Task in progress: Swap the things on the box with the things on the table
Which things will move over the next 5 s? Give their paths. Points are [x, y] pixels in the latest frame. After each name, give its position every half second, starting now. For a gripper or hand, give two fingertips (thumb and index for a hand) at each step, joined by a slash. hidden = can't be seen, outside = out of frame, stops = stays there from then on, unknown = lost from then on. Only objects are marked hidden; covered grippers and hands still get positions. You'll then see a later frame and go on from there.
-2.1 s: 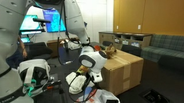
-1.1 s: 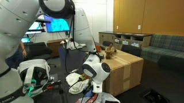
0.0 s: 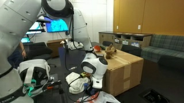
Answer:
blue sponge: [90, 88] [87, 87] [87, 78] [91, 66] [96, 58] [100, 56] [104, 57] [108, 57] [108, 59] stops
hand on the left: outside outside outside [6, 19]/[9, 20] [10, 24]/[13, 24] [15, 26]/[18, 26] [15, 24]/[18, 25] [16, 23]/[19, 23] [18, 24]/[21, 24] [21, 25]/[24, 25] [21, 28]/[24, 28]
hand on the right: [23, 55]/[24, 58] [23, 55]/[25, 58] [25, 55]/[26, 58] [26, 54]/[27, 56] [24, 55]/[25, 57] [24, 55]/[25, 57] [24, 55]/[25, 57] [24, 55]/[25, 57] [25, 54]/[26, 56] [25, 53]/[27, 55] [27, 52]/[29, 54]
gripper: [89, 93]/[90, 91] [87, 93]/[88, 92] [89, 83]/[89, 82] [93, 69]/[94, 68] [99, 61]/[99, 60] [103, 58]/[103, 57] [107, 57]/[107, 56] [109, 61]/[107, 58] [108, 57]/[104, 54] [102, 52]/[98, 50] [102, 55]/[97, 53]

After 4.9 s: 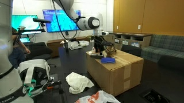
blue sponge: [108, 60] [108, 60] [109, 61] [110, 61] [109, 61] [108, 62] [108, 62] [109, 62] [110, 62] [111, 62] [112, 62]
black eraser: [97, 56] [98, 54] [98, 55] [96, 56] [92, 57] [88, 59] [83, 63] [83, 67] [85, 72] [86, 77] [88, 83]
hand on the right: [27, 52]/[29, 54] [26, 52]/[28, 54] [26, 53]/[28, 55] [26, 53]/[28, 55] [26, 53]/[28, 55] [25, 53]/[27, 56] [25, 53]/[26, 56] stops
gripper: [101, 55]/[97, 53] [103, 57]/[99, 55] [104, 59]/[100, 56] [102, 58]/[100, 57] [98, 59]/[96, 58] [95, 61]/[94, 60] [92, 63]/[90, 62] [85, 68]/[84, 67] [89, 74]/[88, 72] [93, 79]/[92, 77] [95, 81]/[93, 76]

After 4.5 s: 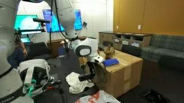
black eraser: [86, 77] [88, 83] [91, 88] [92, 92] stops
white towel: [79, 83] [79, 83] [79, 83] [79, 83] [79, 83] [80, 84] [80, 83] [80, 82] [80, 84] [82, 81] [88, 73]
hand on the right: [24, 53]/[25, 56] [23, 53]/[25, 55] [23, 53]/[24, 55] [22, 53]/[23, 55] [20, 54]/[22, 56] [18, 55]/[20, 57] [18, 55]/[20, 57] [18, 55]/[20, 57] [20, 57]/[22, 59] outside [27, 55]/[28, 57]
gripper: [93, 79]/[92, 77] [95, 81]/[93, 76] [92, 80]/[89, 74] [84, 80]/[81, 74] [79, 82]/[76, 77] [80, 87]/[78, 82] [80, 86]/[78, 82] [79, 84]/[79, 83] [78, 85]/[78, 85] [81, 80]/[80, 80] [89, 71]/[89, 70]

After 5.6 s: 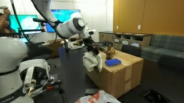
white towel: [93, 61] [91, 49] [93, 49] [95, 50] [99, 50] [102, 52] [102, 53] stops
hand on the left: [6, 8]/[9, 10] [13, 13]/[16, 14] [17, 17]/[20, 18] [21, 21]/[24, 23] [22, 22]/[25, 23] [22, 20]/[25, 21] [23, 21]/[26, 22] [25, 24]/[28, 24] [27, 26]/[30, 27] [27, 26]/[30, 27] [27, 24]/[30, 24]
gripper: [96, 57]/[95, 57] [94, 45]/[93, 45] [90, 42]/[90, 42] [95, 47]/[94, 46] [103, 48]/[103, 47] [108, 48]/[105, 48] [109, 45]/[103, 44] [103, 45]/[98, 45] [101, 47]/[95, 47] [102, 48]/[96, 47] [103, 47]/[97, 46]

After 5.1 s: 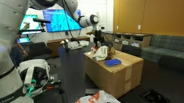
red plush radish: [97, 50] [97, 50] [97, 50] [97, 50] [97, 50] [97, 50] [96, 49] [92, 50] [87, 52] [84, 57] [80, 61]
hand on the left: [27, 24]/[30, 24] [26, 24]/[29, 24] [26, 26]/[28, 27] [25, 27]/[28, 28] [26, 28]/[28, 29] [25, 28]/[28, 29] outside outside outside outside outside
gripper: [103, 47]/[97, 46] [102, 45]/[97, 45] [98, 46]/[93, 46] [98, 47]/[92, 47] [100, 48]/[94, 48] [100, 50]/[95, 49] [98, 50]/[96, 50] [92, 49]/[90, 49] [88, 52]/[86, 53] [83, 60]/[81, 60] [77, 67]/[75, 67]

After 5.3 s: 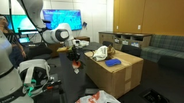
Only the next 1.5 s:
red plush radish: [77, 64] [78, 73] [78, 83] [77, 87]
gripper: [77, 64]/[76, 64] [79, 62]/[75, 62] [82, 60]/[75, 60] [79, 65]/[72, 63]

